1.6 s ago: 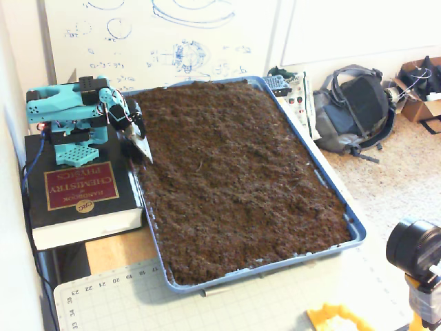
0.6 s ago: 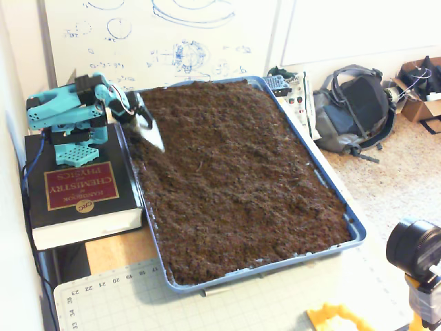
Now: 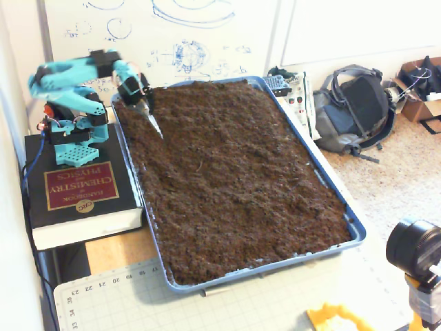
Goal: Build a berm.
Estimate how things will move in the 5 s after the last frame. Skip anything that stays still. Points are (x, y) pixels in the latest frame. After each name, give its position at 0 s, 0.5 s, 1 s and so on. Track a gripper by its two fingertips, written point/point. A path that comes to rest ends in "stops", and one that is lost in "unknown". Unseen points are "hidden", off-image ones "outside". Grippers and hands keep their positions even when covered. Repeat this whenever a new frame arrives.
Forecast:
metal scraper blade: (150, 117) (147, 112) (144, 108) (143, 111) (140, 111) (145, 116) (154, 117) (166, 110) (160, 105) (147, 115) (154, 122)
robot gripper: (148, 116)/(151, 114) (147, 111)/(150, 110) (146, 105)/(150, 105) (145, 108)/(148, 108) (142, 108)/(145, 109) (147, 113)/(151, 114) (156, 115)/(159, 116) (168, 110)/(171, 110) (161, 105)/(164, 105) (148, 114)/(152, 115) (154, 122)/(158, 122)

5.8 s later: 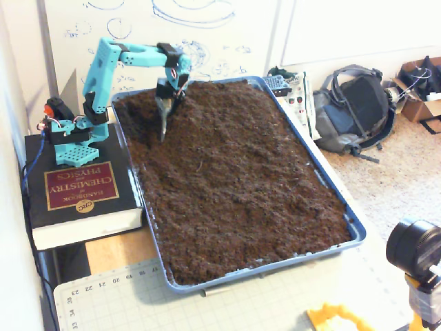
metal scraper blade: (164, 116) (163, 104) (145, 121) (151, 138) (156, 146) (162, 150) (173, 145) (169, 128) (165, 124) (163, 138) (164, 145)
robot gripper: (165, 115)/(168, 116) (164, 103)/(167, 103) (147, 119)/(151, 121) (153, 135)/(157, 136) (158, 143)/(162, 145) (165, 148)/(168, 148) (174, 144)/(178, 144) (170, 126)/(173, 126) (166, 123)/(170, 122) (165, 136)/(168, 136) (166, 143)/(169, 144)

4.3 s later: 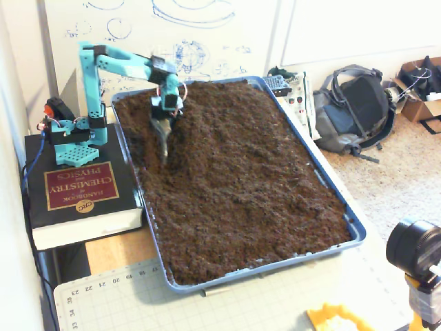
metal scraper blade: (163, 134) (164, 142) (165, 150) (170, 152) (178, 143) (172, 126) (162, 134) (167, 157) (161, 169) (163, 179) (176, 184)
robot gripper: (164, 133)/(167, 133) (165, 141)/(169, 141) (167, 148)/(170, 148) (171, 151)/(175, 151) (180, 143)/(183, 143) (173, 125)/(177, 125) (163, 132)/(166, 132) (168, 155)/(172, 155) (163, 166)/(166, 167) (165, 177)/(169, 178) (178, 182)/(182, 183)

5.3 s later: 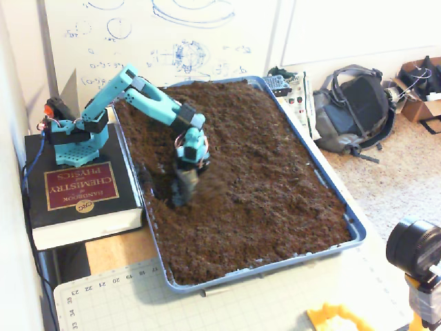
metal scraper blade: (187, 186) (203, 179) (208, 169) (201, 151) (214, 129) (228, 109) (226, 106) (224, 103) (221, 105) (218, 109) (213, 113)
robot gripper: (188, 183)/(192, 184) (205, 177)/(208, 177) (209, 168)/(212, 168) (202, 150)/(205, 150) (214, 128)/(217, 126) (226, 108)/(229, 105) (224, 104)/(227, 102) (221, 101)/(224, 99) (219, 103)/(222, 100) (216, 107)/(219, 105) (212, 111)/(214, 109)

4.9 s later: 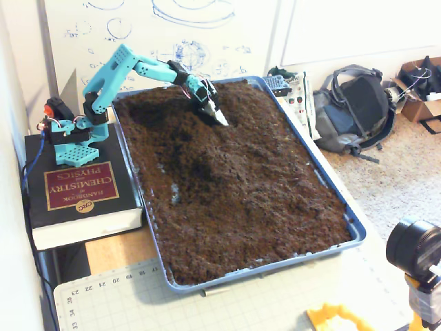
metal scraper blade: (216, 112) (205, 113) (194, 114) (216, 112) (236, 121) (243, 139) (239, 144) (230, 145) (218, 144) (209, 139) (244, 122)
robot gripper: (214, 111)/(216, 108) (204, 112)/(207, 110) (194, 114)/(197, 112) (216, 111)/(220, 109) (235, 120)/(239, 118) (242, 140)/(246, 138) (239, 145)/(242, 143) (230, 146)/(233, 144) (218, 144)/(221, 143) (210, 138)/(213, 137) (244, 124)/(247, 122)

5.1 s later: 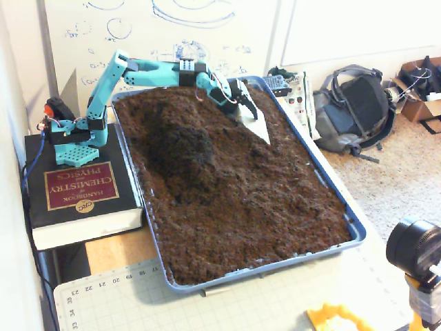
metal scraper blade: (253, 119) (253, 139) (252, 159) (251, 175) (245, 174) (238, 174) (227, 175) (221, 170) (237, 150) (222, 120) (174, 117)
robot gripper: (253, 121)/(256, 118) (252, 140)/(256, 138) (252, 160)/(256, 158) (250, 176)/(255, 174) (245, 175)/(249, 173) (238, 175)/(242, 173) (227, 176)/(231, 174) (222, 170)/(226, 169) (236, 149)/(240, 147) (222, 118)/(226, 115) (174, 115)/(178, 113)

